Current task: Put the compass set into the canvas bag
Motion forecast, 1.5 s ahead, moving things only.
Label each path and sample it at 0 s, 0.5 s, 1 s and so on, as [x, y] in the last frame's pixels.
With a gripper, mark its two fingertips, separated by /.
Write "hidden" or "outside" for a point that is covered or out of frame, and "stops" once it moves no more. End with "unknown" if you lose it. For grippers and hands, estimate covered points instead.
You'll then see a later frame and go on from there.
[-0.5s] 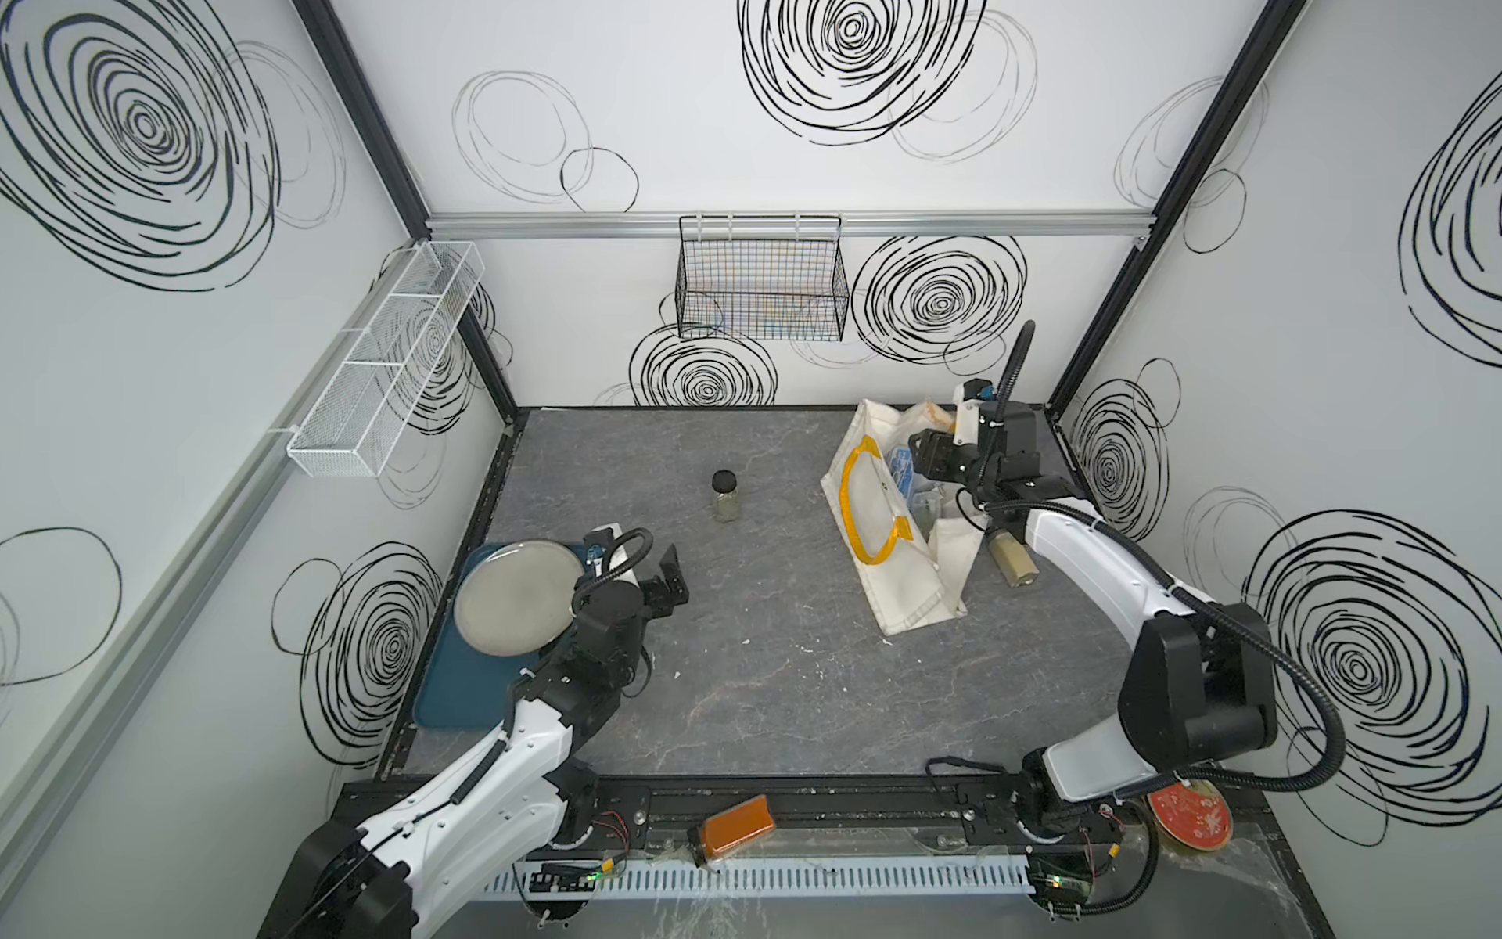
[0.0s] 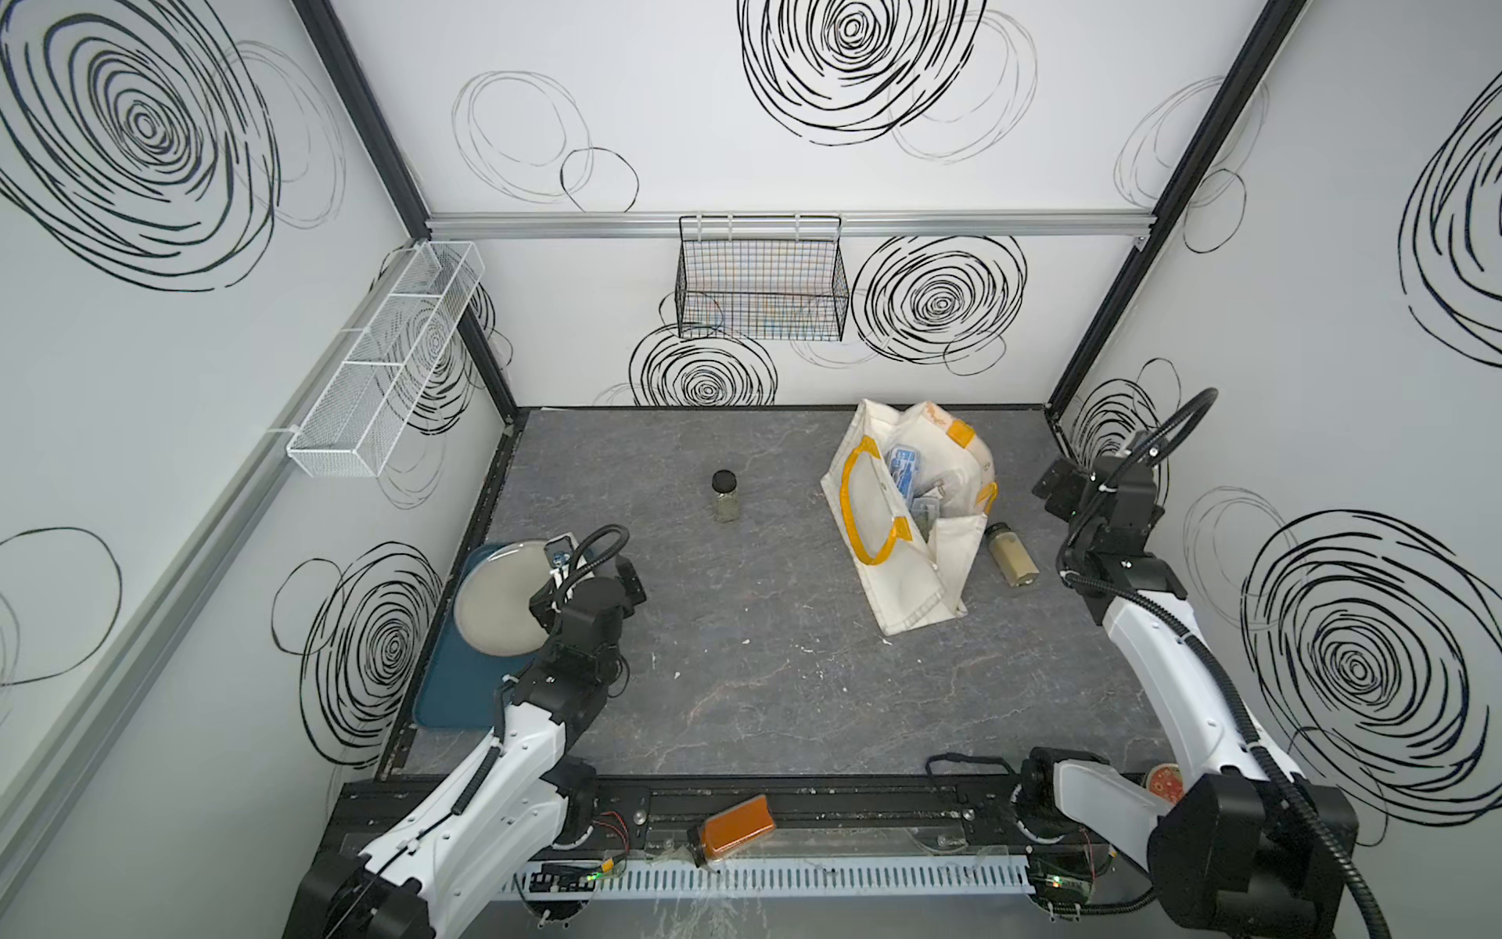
robot's left gripper: [556, 580]/[616, 556] [544, 568]/[605, 542] [550, 564]/[611, 549] [553, 541]/[614, 527]
robot's right gripper: [1061, 464]/[1126, 497] [1011, 561]/[1071, 586] [975, 543]/[1034, 550] [974, 528]/[1033, 537]

